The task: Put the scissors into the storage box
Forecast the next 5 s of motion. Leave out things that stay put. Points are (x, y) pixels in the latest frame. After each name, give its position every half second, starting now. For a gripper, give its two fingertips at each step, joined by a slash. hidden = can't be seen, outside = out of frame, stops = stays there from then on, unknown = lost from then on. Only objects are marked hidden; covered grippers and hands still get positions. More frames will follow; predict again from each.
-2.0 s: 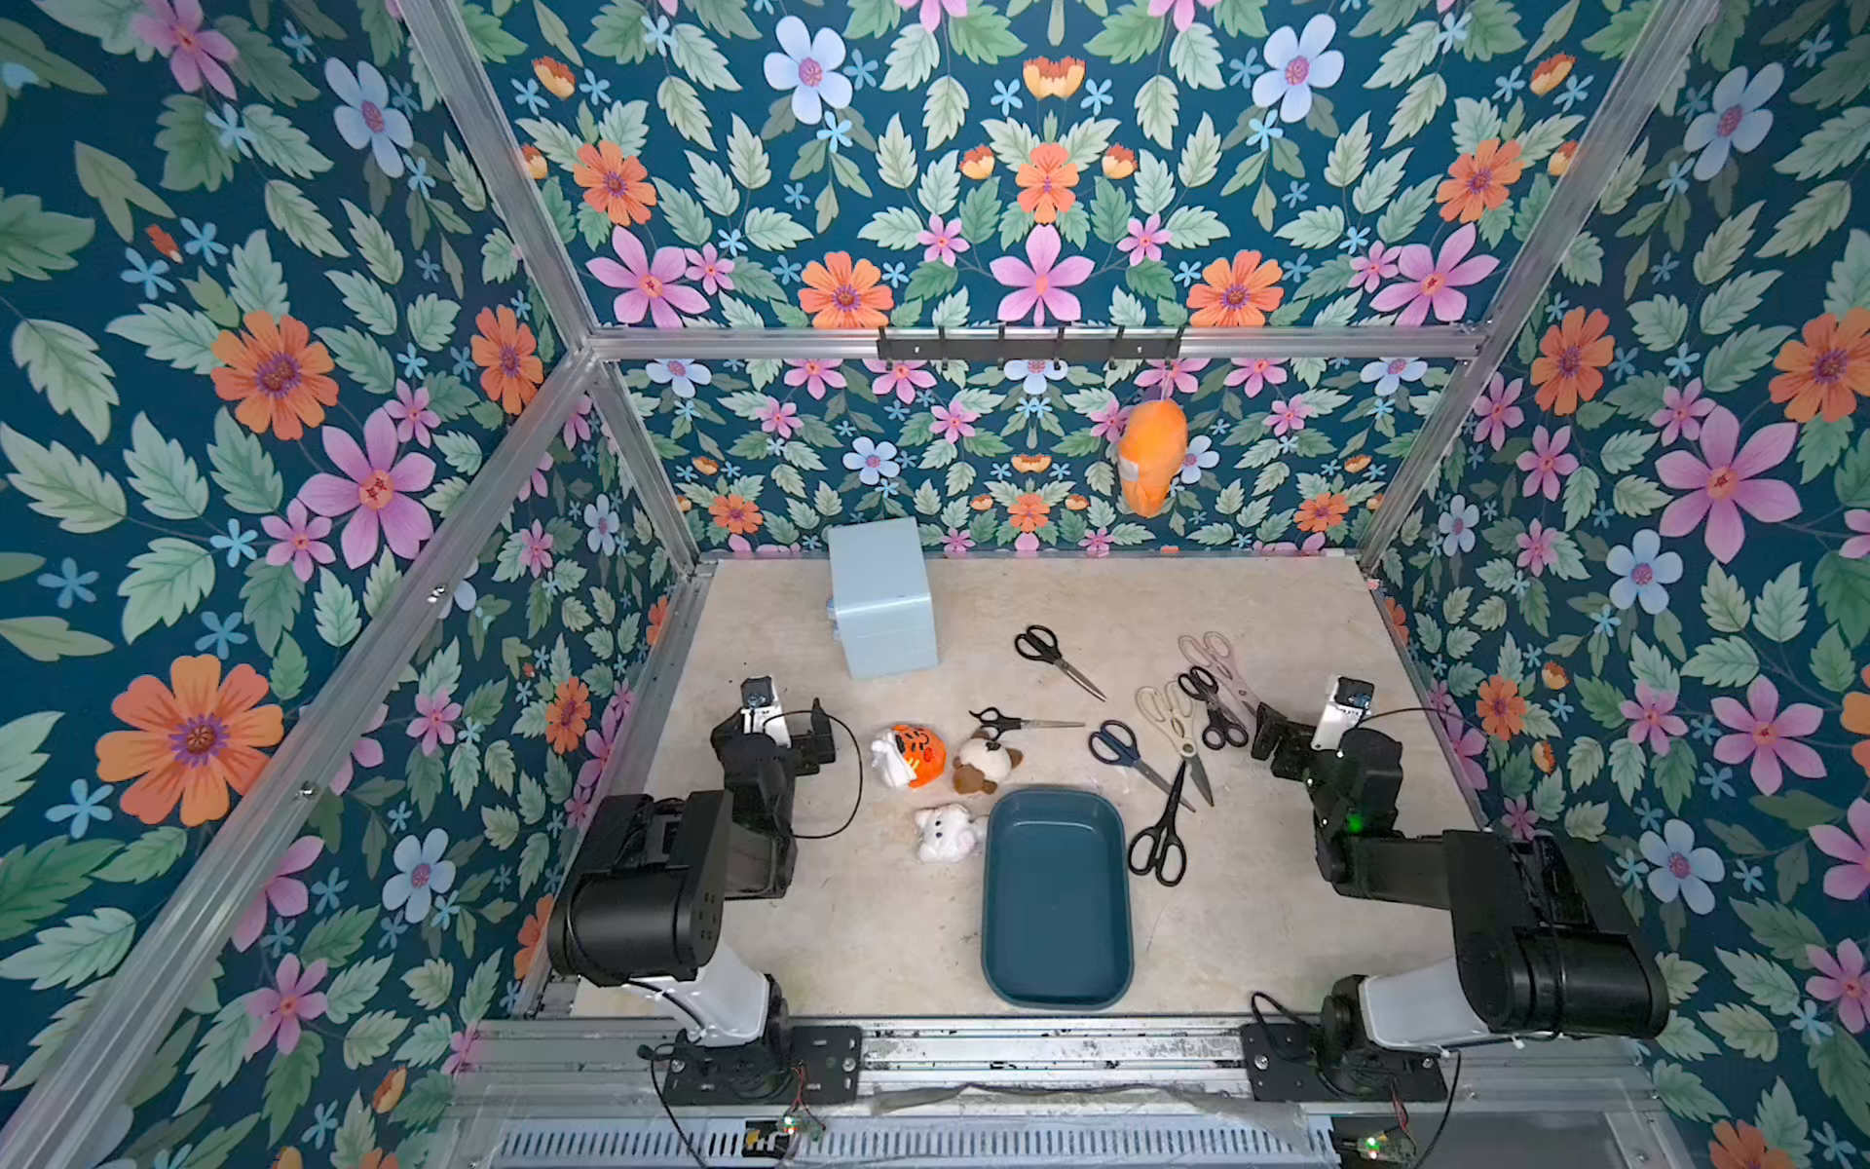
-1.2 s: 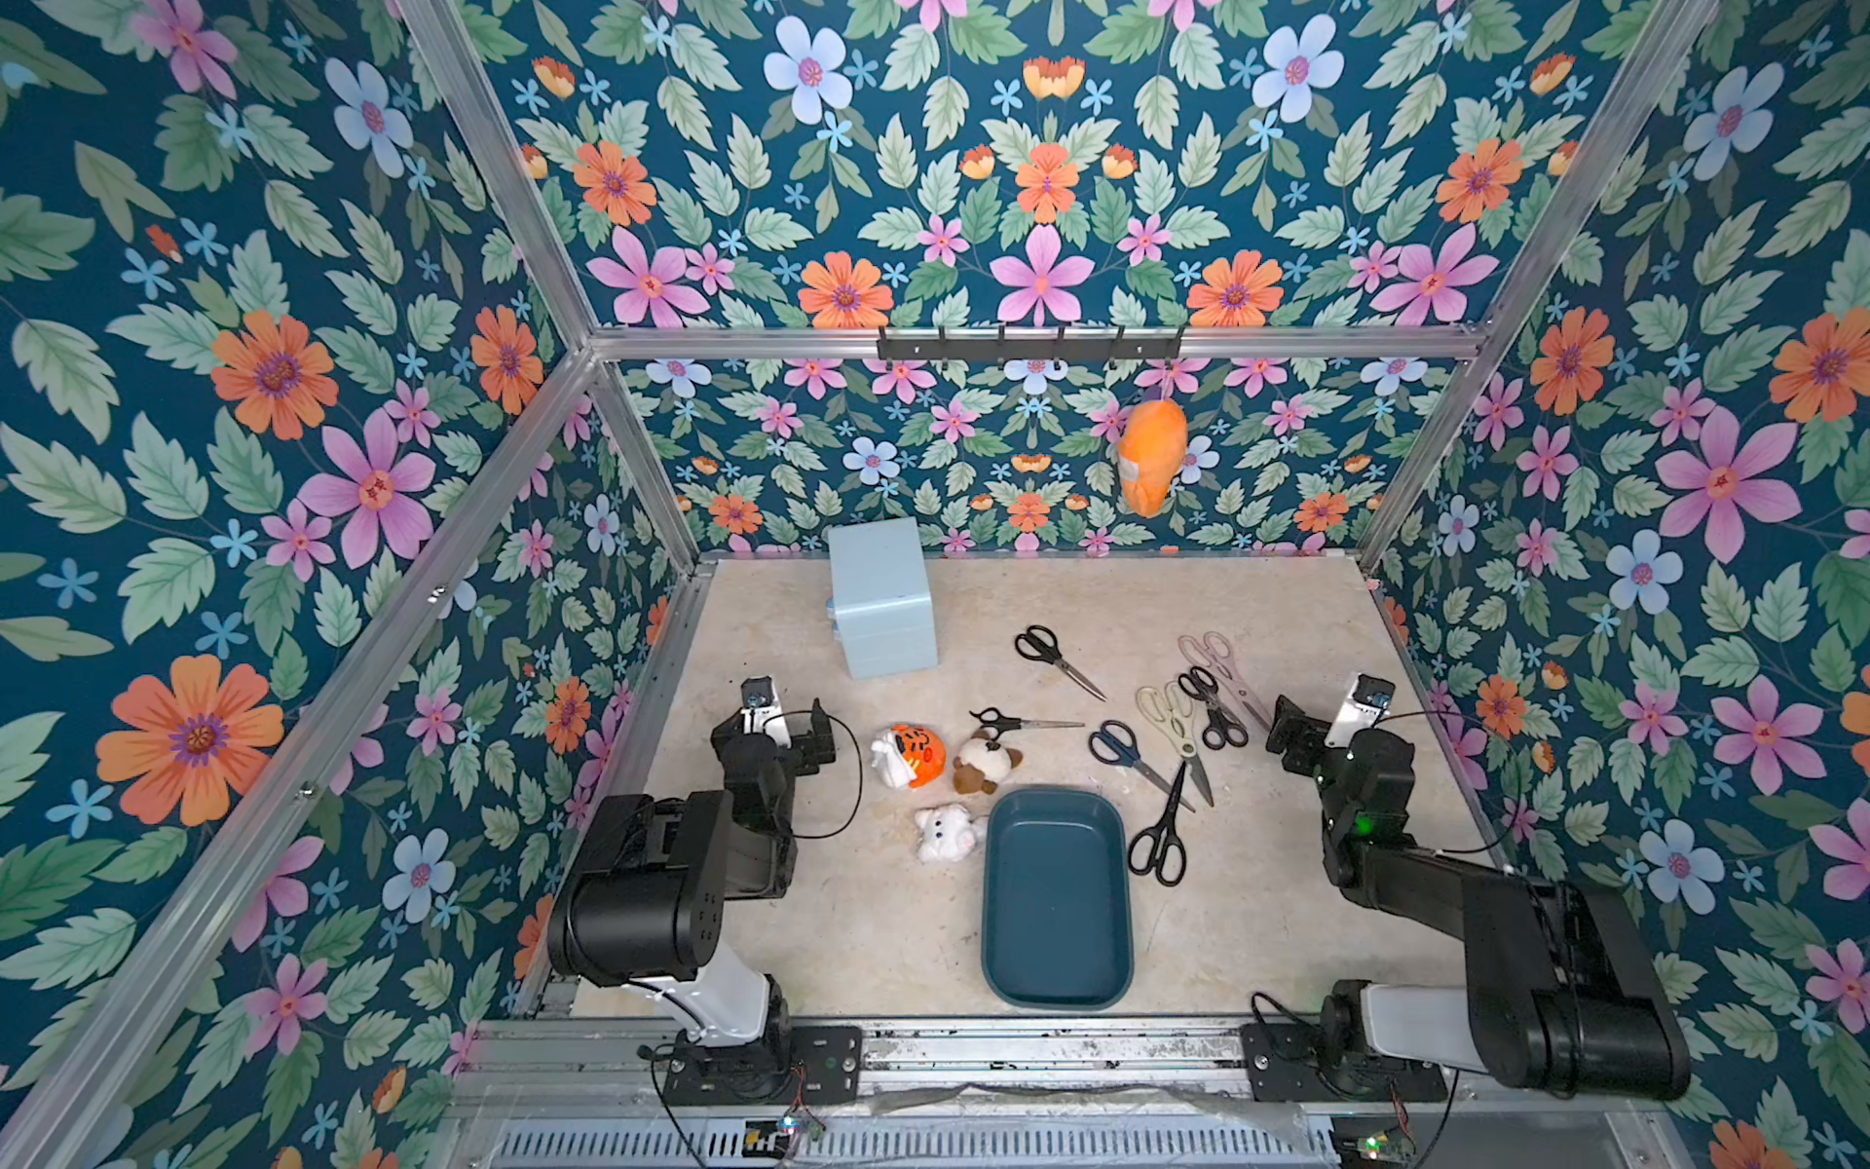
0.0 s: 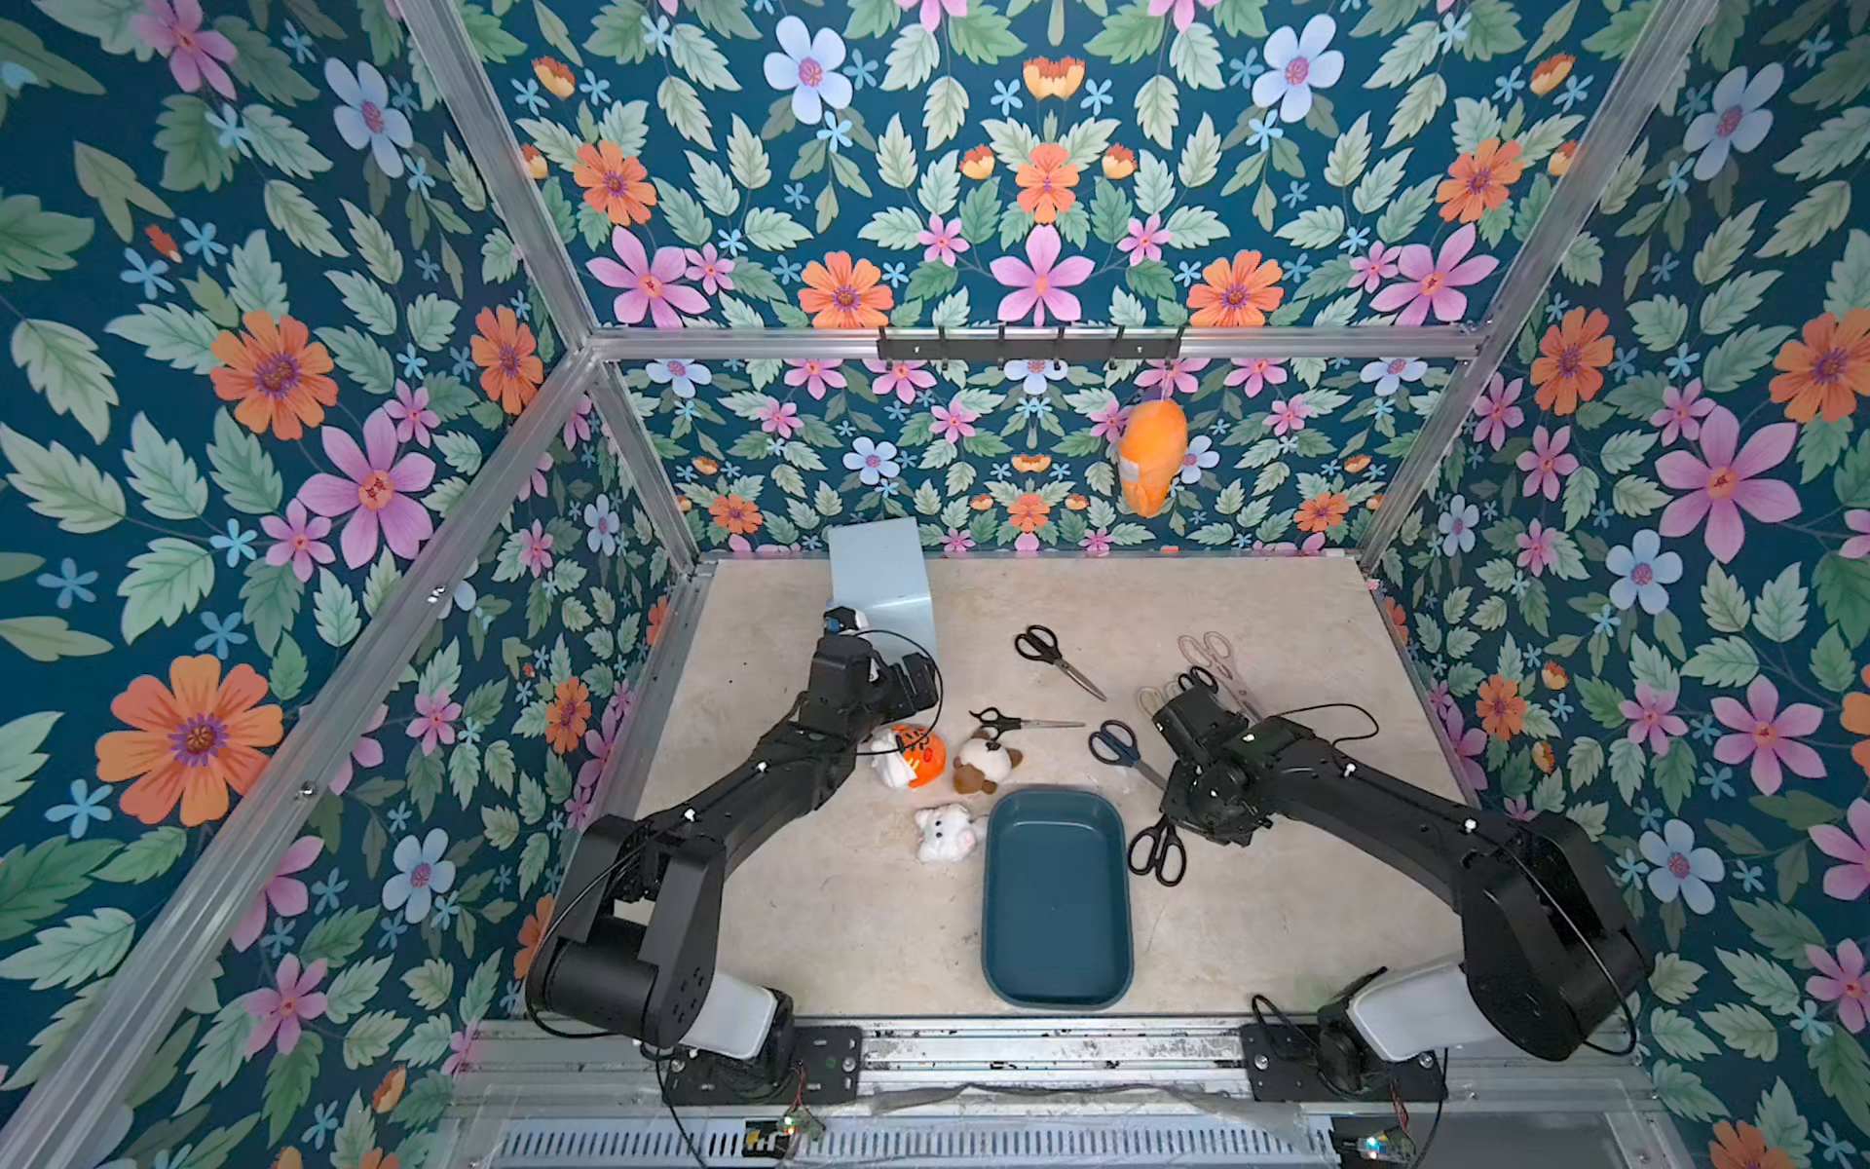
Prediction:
large all-black scissors: (1163, 827) (1163, 827) (1163, 827) (1164, 826) (1166, 807) (1125, 799) (1055, 850) (1042, 890) (1038, 901) stops
left gripper: (926, 663)/(935, 687) (923, 652)/(932, 678) (925, 648)/(933, 674) (924, 647)/(932, 673) (922, 649)/(930, 676) (913, 644)/(923, 670) (883, 641)/(896, 667) (863, 643)/(877, 669) (865, 643)/(879, 669) (870, 643)/(884, 669) (892, 644)/(904, 670)
right gripper: (1183, 801)/(1215, 824) (1163, 815)/(1201, 839) (1161, 825)/(1191, 845) (1164, 831)/(1182, 843) (1166, 815)/(1178, 824) (1124, 808)/(1135, 817) (1053, 858)/(1064, 866) (1037, 891)/(1053, 897) (1027, 889)/(1057, 897) (1042, 841)/(1077, 848) (1086, 744)/(1121, 753)

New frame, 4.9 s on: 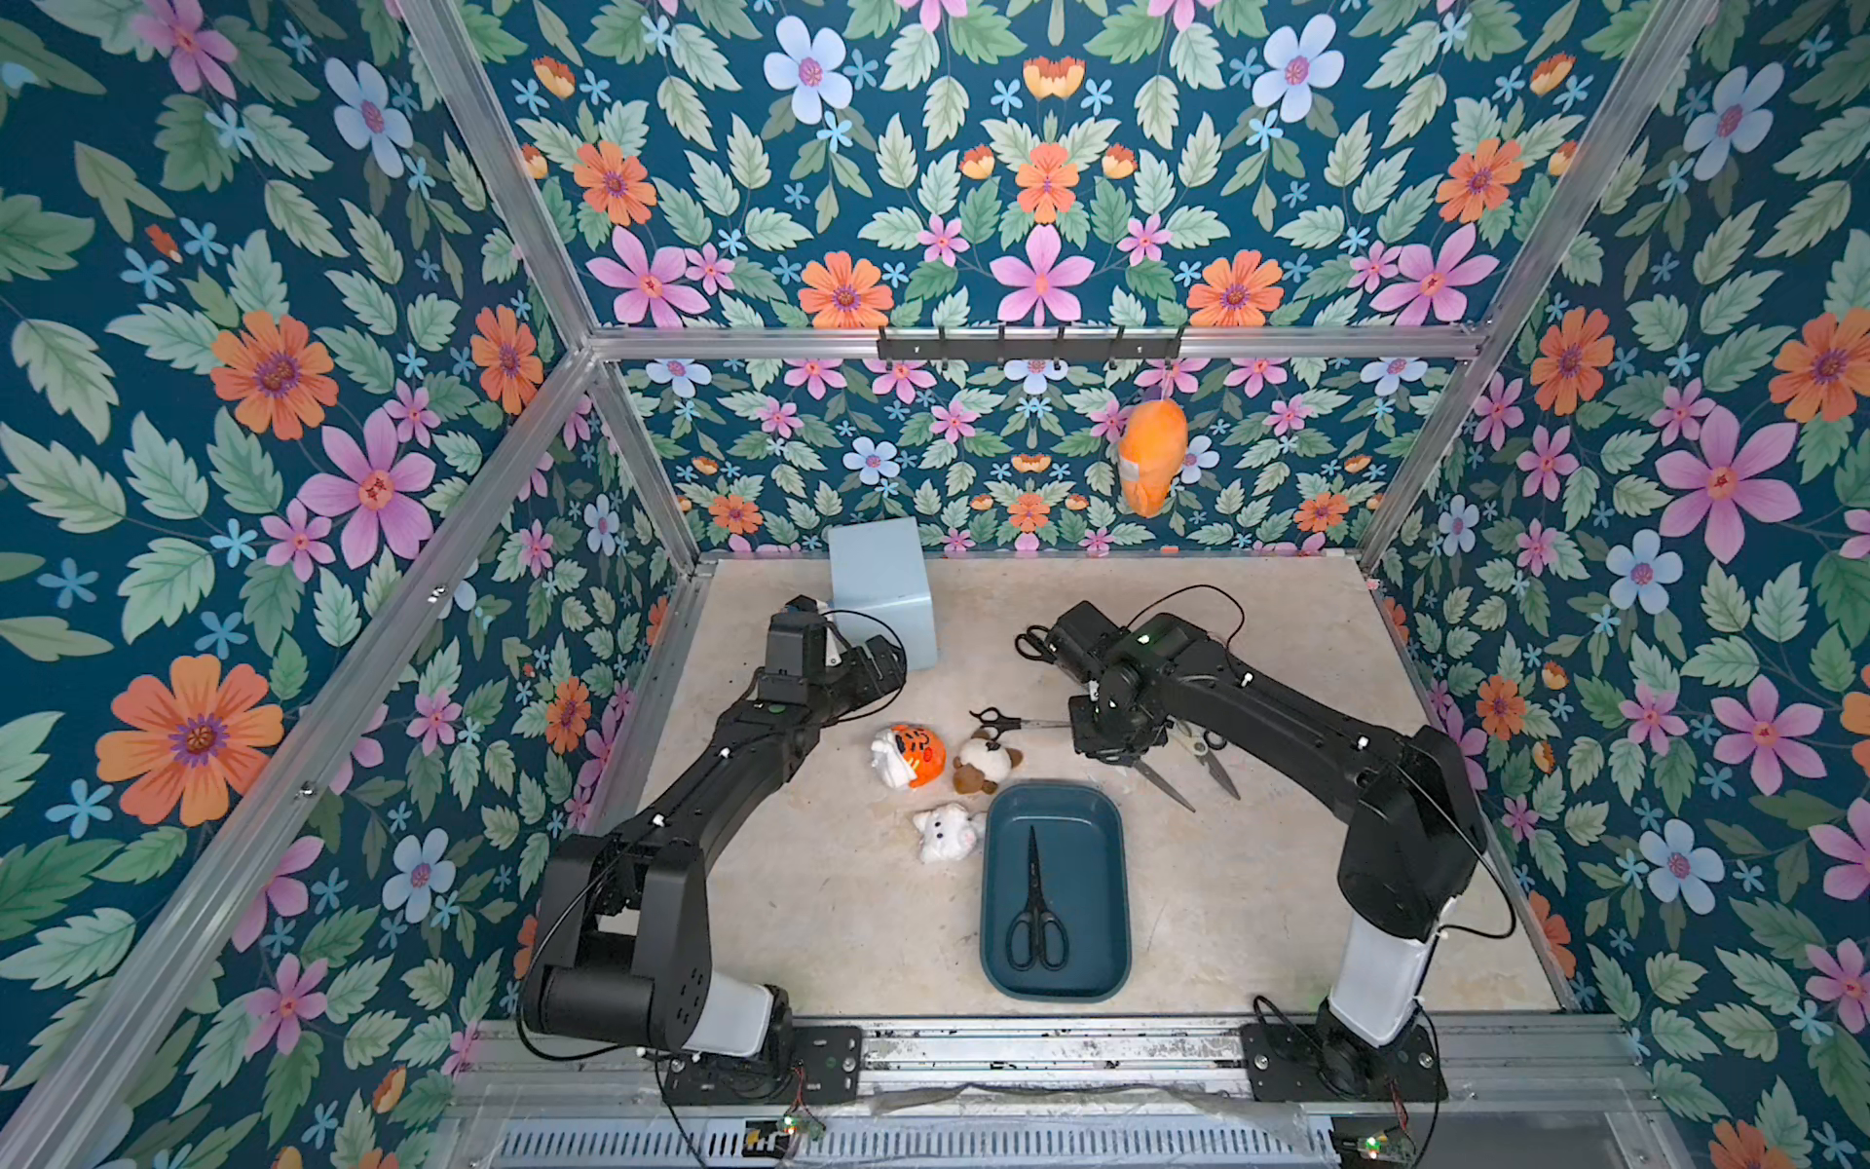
blue-handled scissors: (1131, 757) (1131, 757) (1131, 757) (1130, 754) (1126, 737) (1117, 736) (1059, 826) (1041, 869) stops
right gripper: (1084, 745)/(1119, 754) (1093, 739)/(1127, 747) (1103, 733)/(1136, 739) (1112, 725)/(1141, 731) (1118, 713)/(1132, 716) (1113, 707)/(1125, 710) (1050, 787)/(1062, 790) (1031, 828)/(1045, 831) (1029, 823)/(1054, 826) (1018, 772)/(1048, 777) (995, 713)/(1027, 716)

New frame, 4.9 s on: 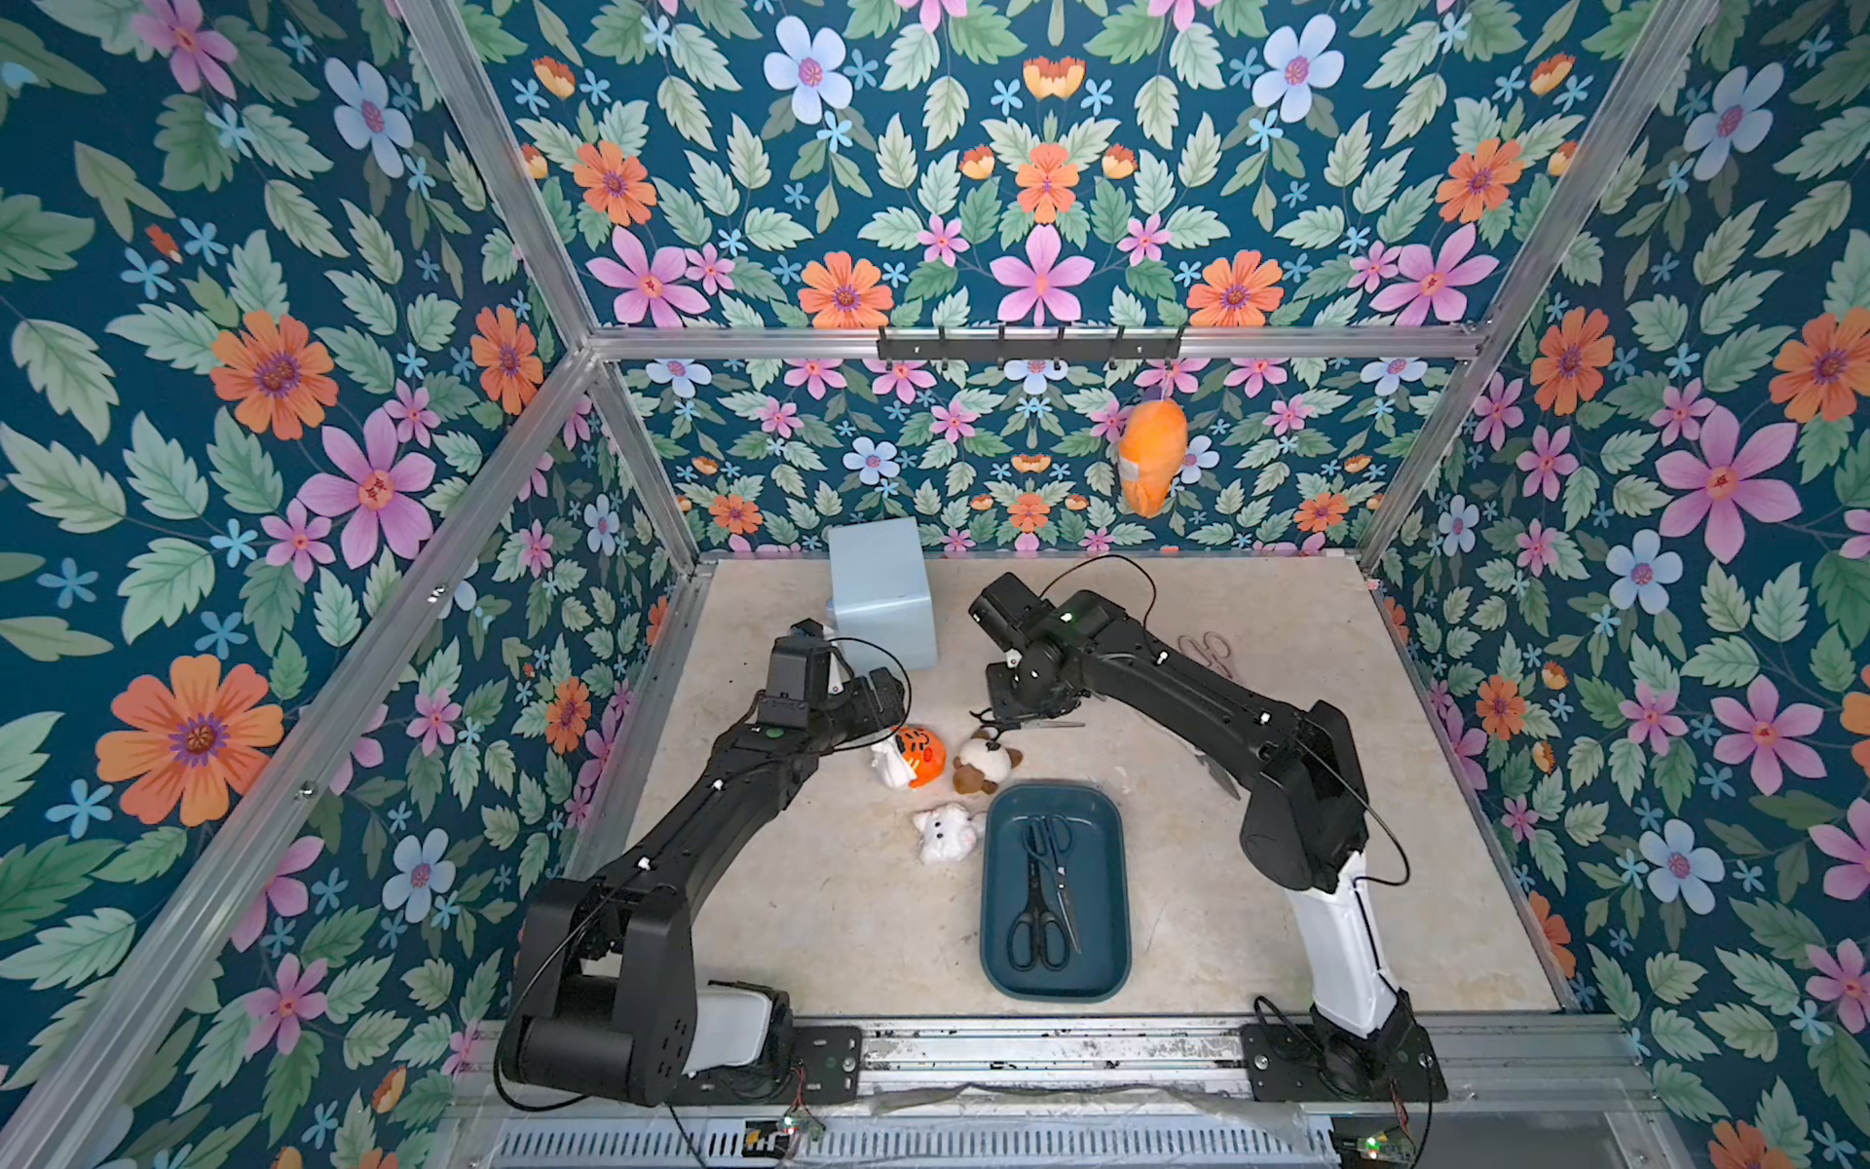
slim black-handled scissors: (1017, 722) (1017, 722) (1017, 722) (1018, 720) (1019, 717) (1020, 716) (1033, 701) stops
right gripper: (996, 719)/(1028, 722) (991, 690)/(1023, 693) (986, 700)/(1018, 703) (986, 706)/(1012, 708) (987, 709)/(1004, 710) (988, 710)/(999, 710) (1002, 683)/(1018, 683) (1007, 675)/(1030, 675) (997, 690)/(1027, 690) stops

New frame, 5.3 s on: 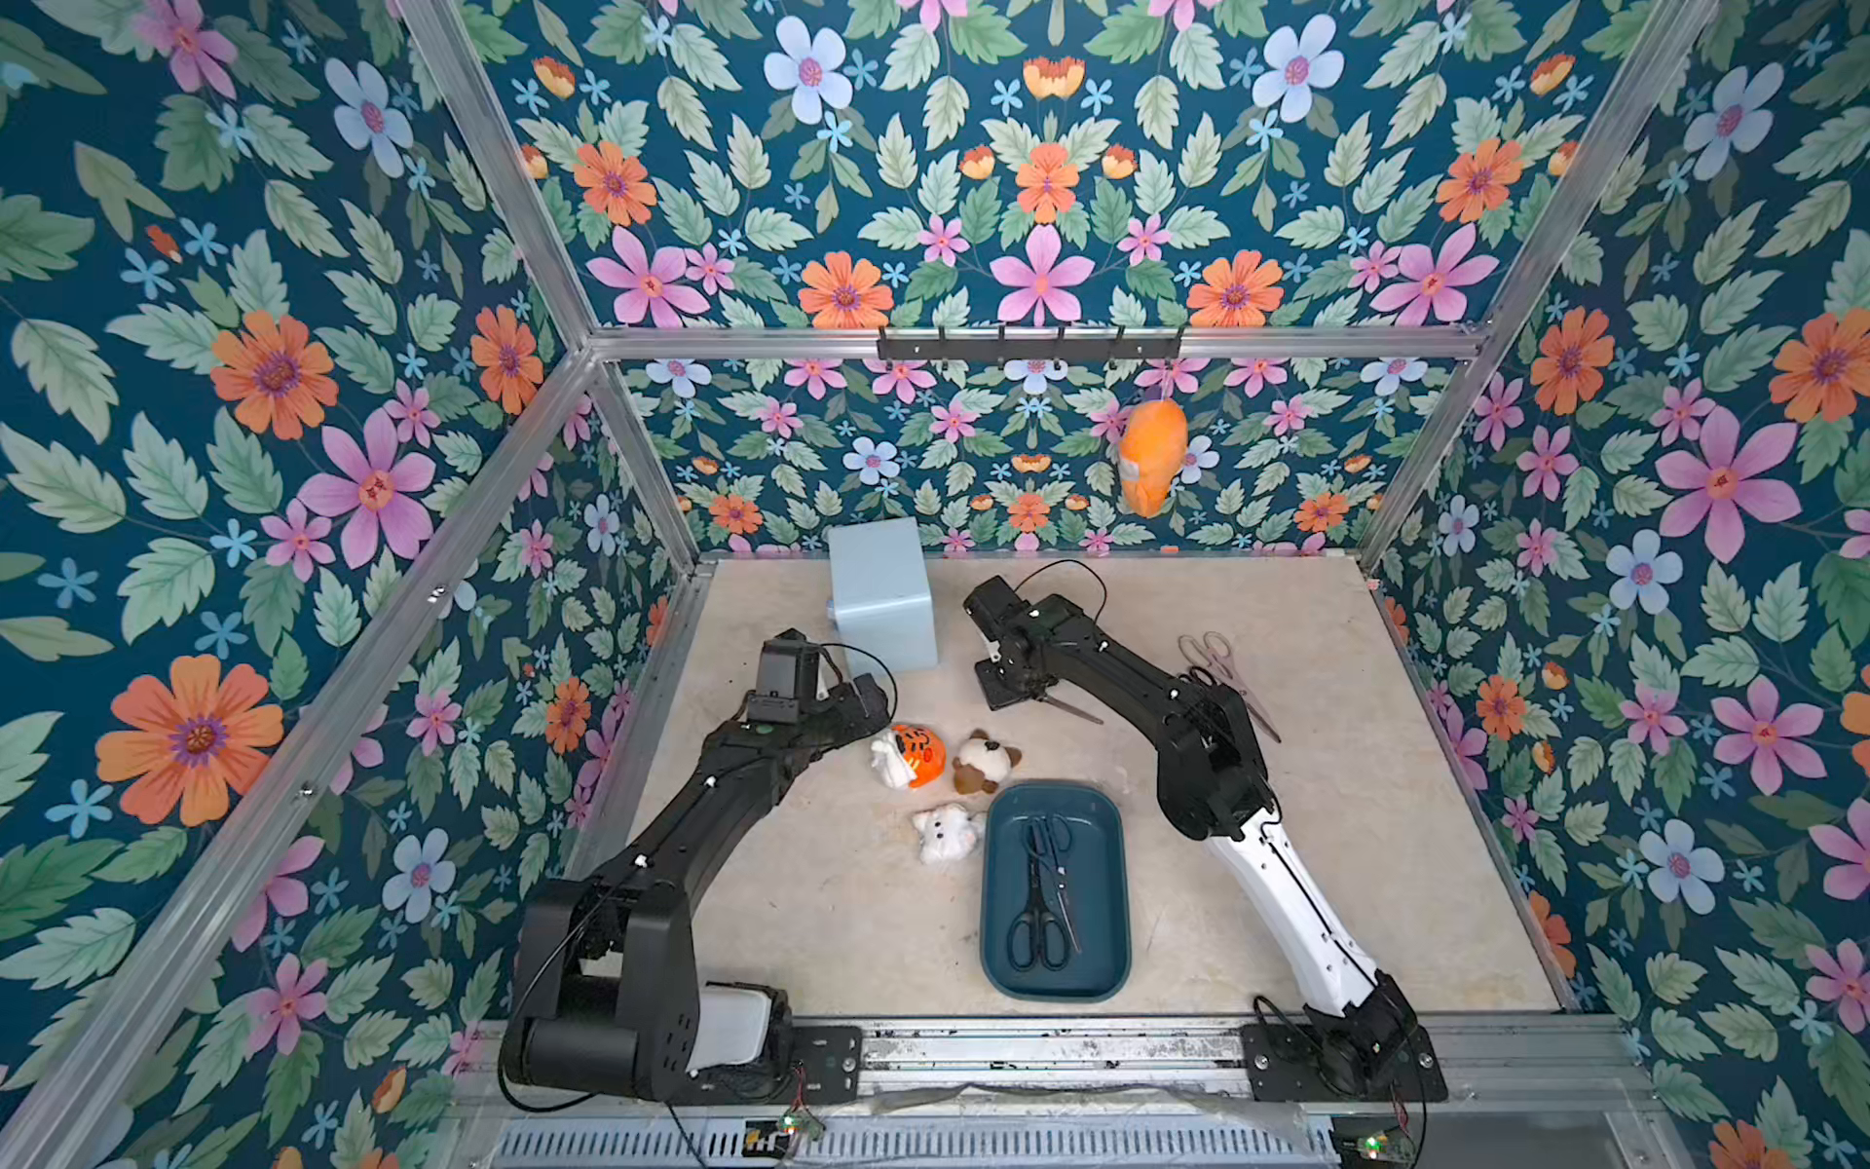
slim black-handled scissors: (1043, 696) (1063, 707) (1069, 681) (1058, 789) (1065, 846) (1060, 855) (1052, 878) stops
right gripper: (996, 701)/(1011, 698) (1011, 710)/(1023, 707) (1017, 672)/(1028, 672) (999, 786)/(1011, 786) (1005, 835)/(1018, 835) (1004, 831)/(1023, 832) (999, 819)/(1031, 822) (996, 761)/(1028, 767) (1014, 670)/(1044, 676) (1031, 644)/(1060, 648) (1041, 639)/(1068, 644)

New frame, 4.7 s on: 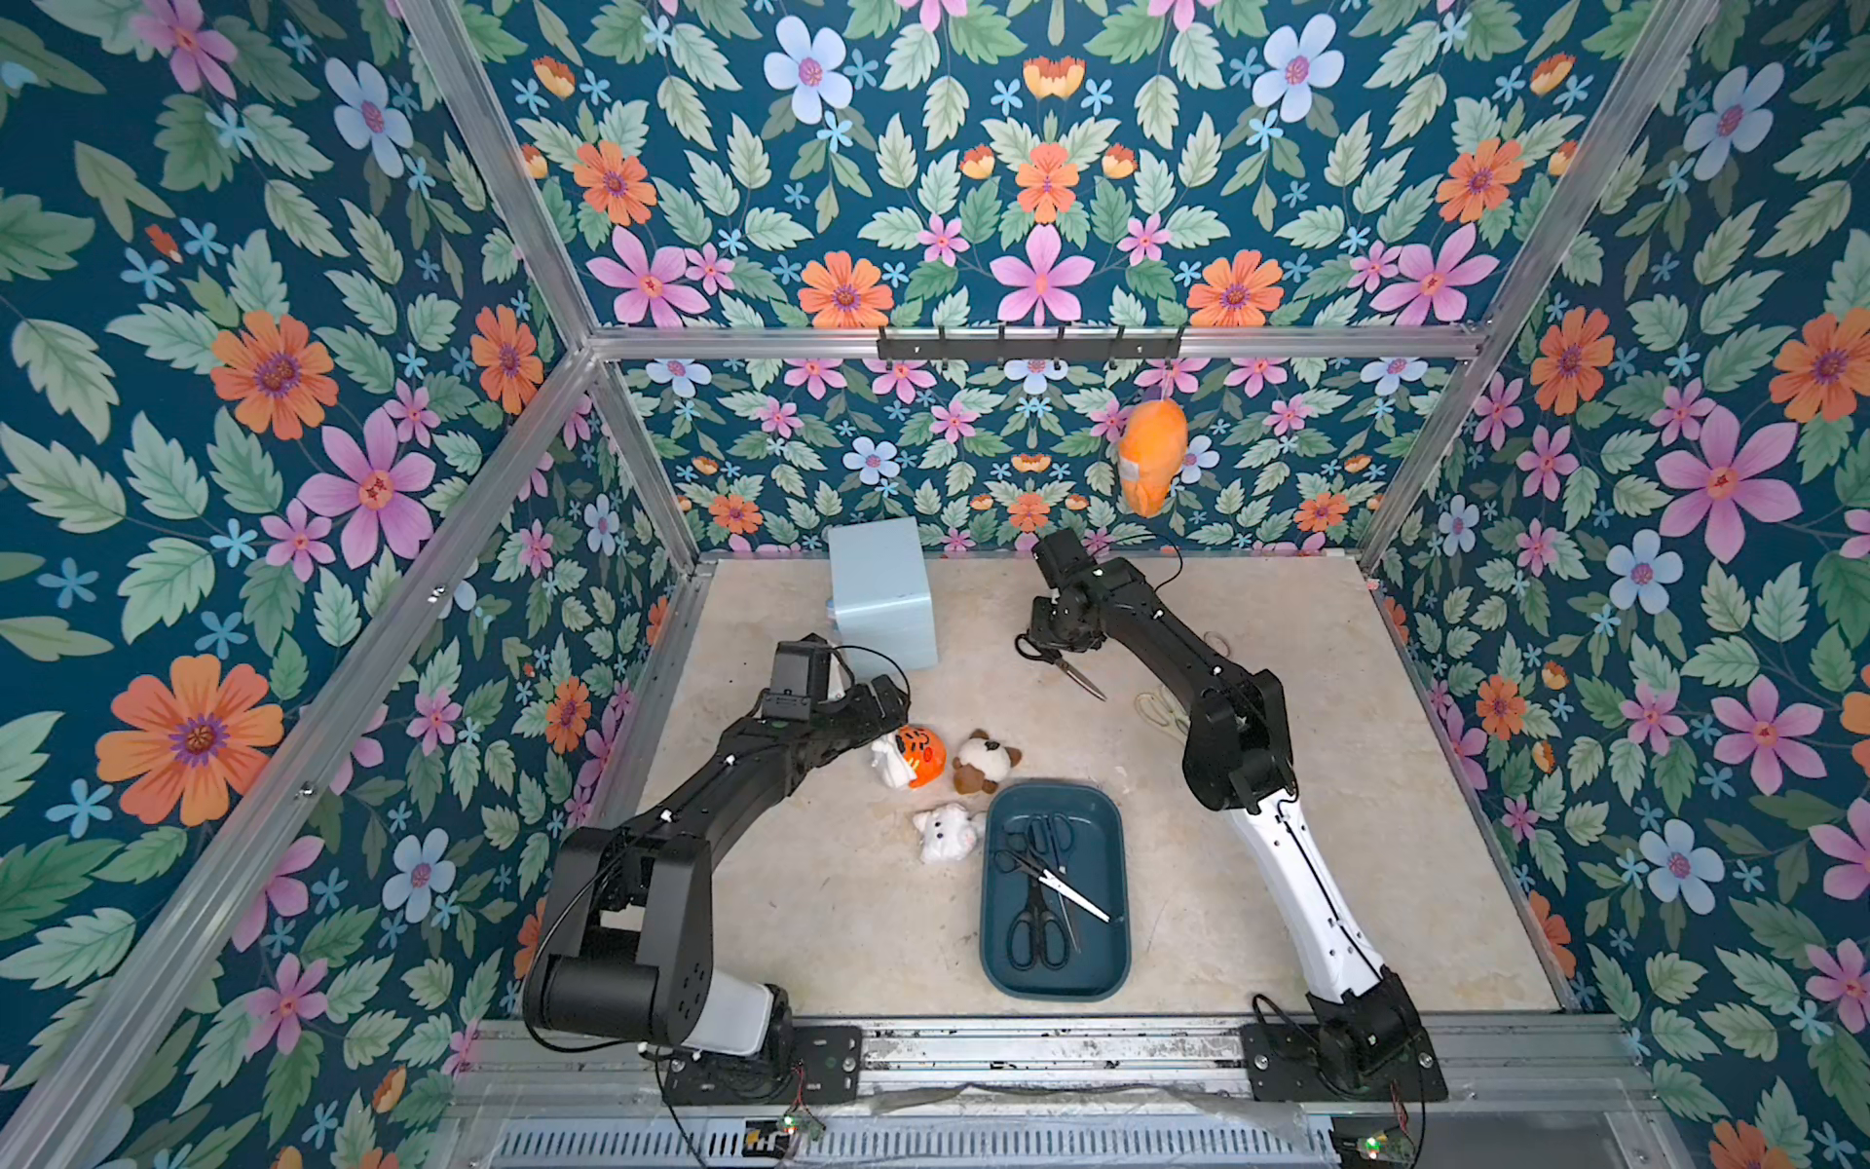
black-handled scissors with wide blades: (1055, 658) (1053, 658) (1044, 661) (1070, 687) (1085, 695) (1082, 675) (1084, 675) (1084, 675) (1081, 674) (1084, 685) (1090, 696)
right gripper: (1037, 643)/(1066, 646) (1044, 638)/(1069, 643) (1051, 643)/(1066, 646) (1065, 664)/(1082, 667) (1075, 665)/(1096, 668) (1077, 642)/(1104, 645) (1083, 646)/(1109, 649) (1087, 645)/(1113, 648) (1087, 645)/(1109, 647) (1090, 655)/(1106, 658) (1095, 663)/(1107, 666)

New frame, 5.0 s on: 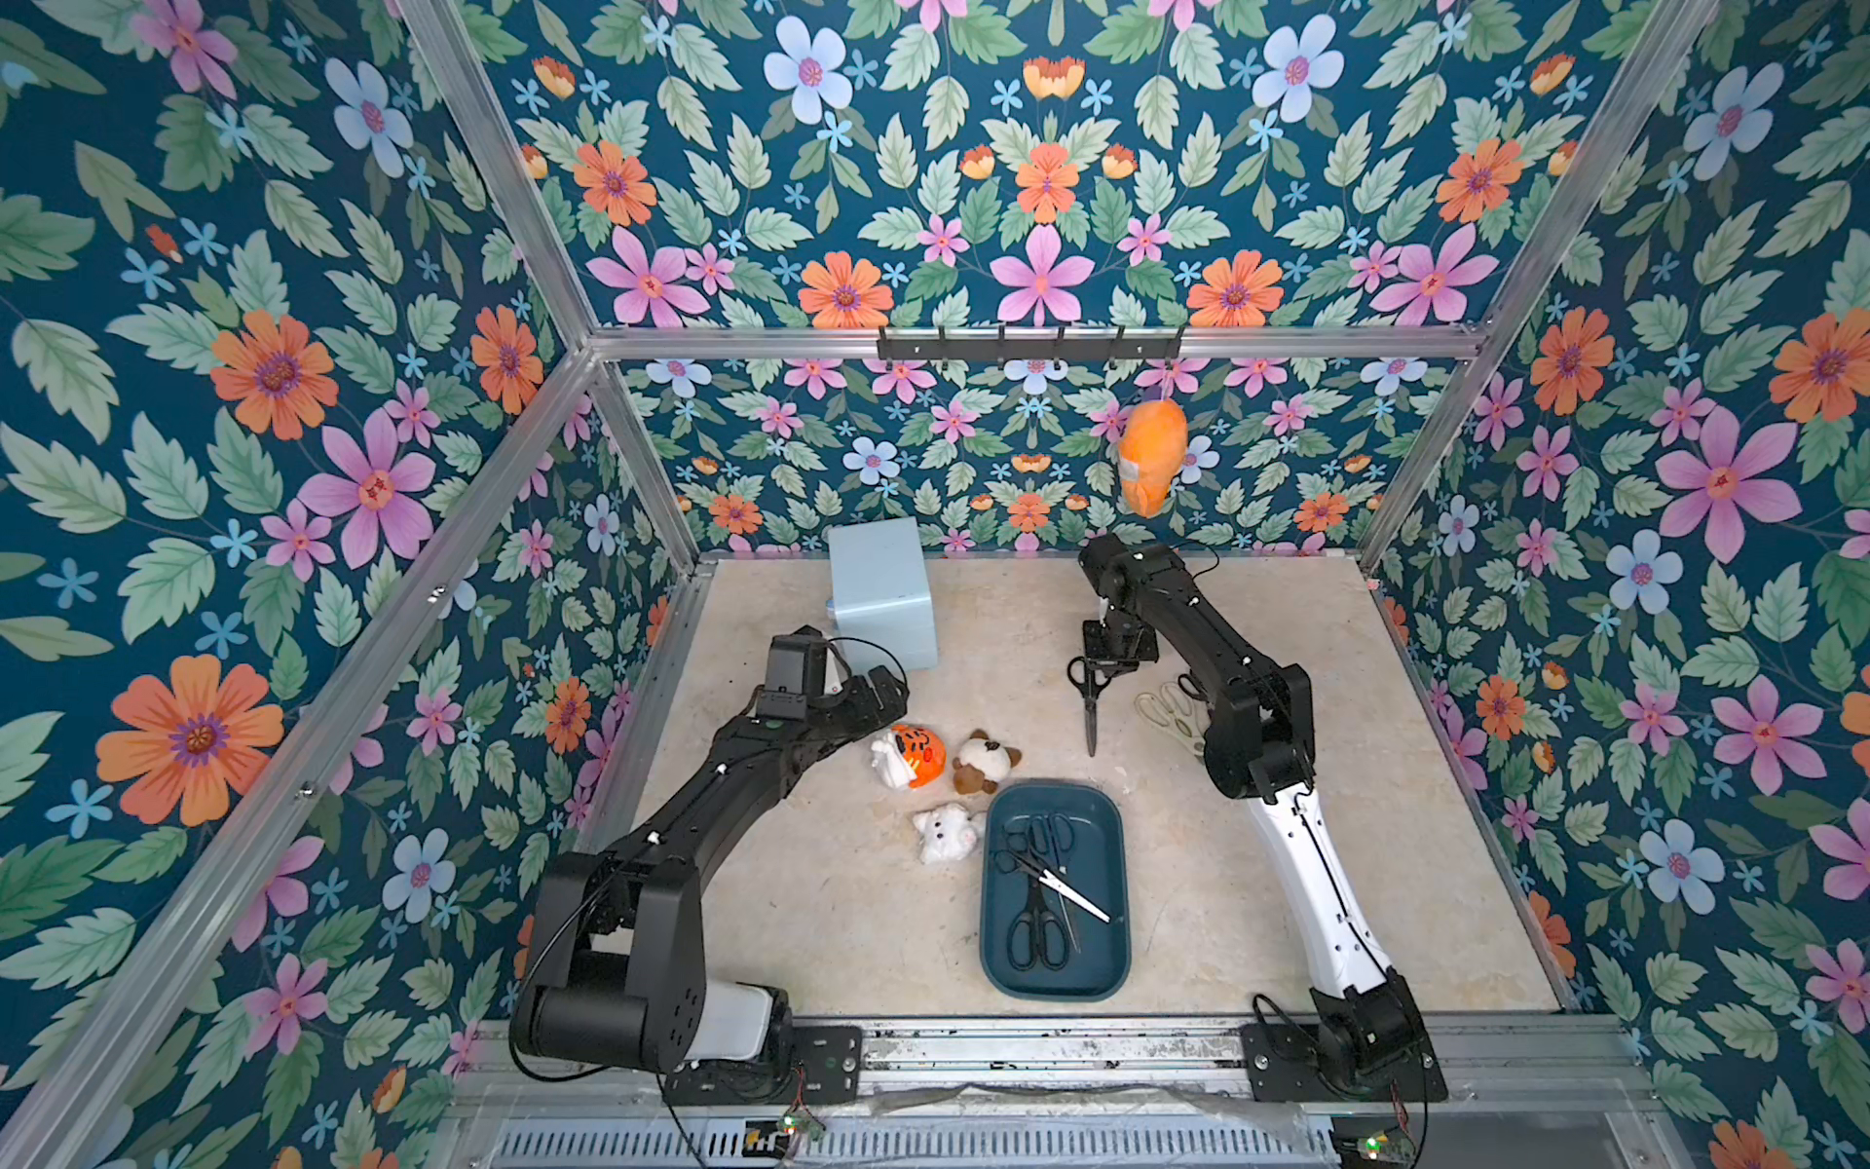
black-handled scissors with wide blades: (1090, 696) (1092, 684) (1098, 655) (1085, 712) (1044, 842) (1031, 886) stops
left gripper: (891, 672)/(903, 696) (891, 666)/(903, 689) (891, 664)/(903, 687) (896, 652)/(910, 675) (899, 653)/(914, 677) (900, 660)/(915, 684) (909, 655)/(923, 678) (909, 637)/(924, 661) (913, 654)/(926, 677) stops
right gripper: (1096, 663)/(1107, 666) (1099, 650)/(1111, 653) (1109, 617)/(1120, 620) (1096, 667)/(1108, 670) (1055, 791)/(1067, 794) (1043, 833)/(1055, 836) (1037, 830)/(1069, 836) (1078, 761)/(1111, 766) (1110, 720)/(1142, 726) (1125, 704)/(1157, 710) (1125, 706)/(1148, 710)

